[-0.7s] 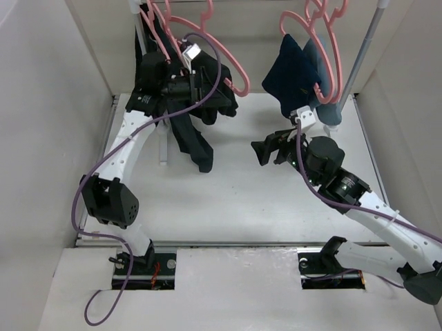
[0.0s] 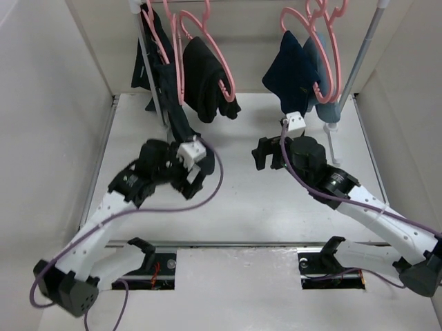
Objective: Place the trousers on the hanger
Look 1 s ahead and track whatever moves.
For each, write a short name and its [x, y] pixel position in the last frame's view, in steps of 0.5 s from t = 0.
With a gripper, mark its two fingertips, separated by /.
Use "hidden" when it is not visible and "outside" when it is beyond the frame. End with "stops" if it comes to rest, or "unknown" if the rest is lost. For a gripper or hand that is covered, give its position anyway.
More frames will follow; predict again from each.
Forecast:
robot's left gripper: [186, 165]/[203, 186] [152, 179]/[175, 195] [143, 177]/[168, 188]
robot's right gripper: [253, 150]/[277, 144] [280, 175]/[303, 179] [287, 169]/[307, 176]

